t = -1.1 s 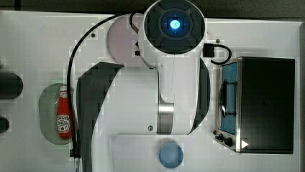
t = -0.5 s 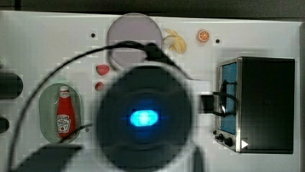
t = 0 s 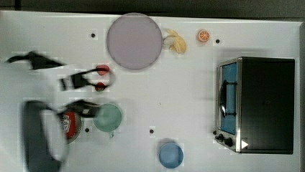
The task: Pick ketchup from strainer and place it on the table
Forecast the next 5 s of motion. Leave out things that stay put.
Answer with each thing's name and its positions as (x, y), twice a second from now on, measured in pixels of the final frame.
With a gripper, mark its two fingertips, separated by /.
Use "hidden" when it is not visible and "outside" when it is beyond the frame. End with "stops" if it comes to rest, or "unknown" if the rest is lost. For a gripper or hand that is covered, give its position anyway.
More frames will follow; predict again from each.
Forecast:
red ketchup bottle: (66, 114) (66, 114) (66, 114) (66, 114) (66, 114) (64, 114) (54, 111) (38, 104) (51, 91) (104, 65) (144, 58)
gripper: (93, 106)/(63, 93) (42, 121)/(12, 118) (48, 124)/(22, 125) (64, 127)/(41, 127) (70, 123)/(49, 123) (71, 122)/(56, 121) (62, 123)/(46, 121) (38, 117)/(20, 112) (50, 109)/(30, 104) (112, 73)/(94, 63) (171, 77)/(158, 64)

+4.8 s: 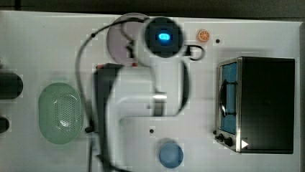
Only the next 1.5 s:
gripper: (153, 70)/(139, 58) (176, 90)/(164, 77) (167, 102)/(155, 92) (164, 112)/(149, 99)

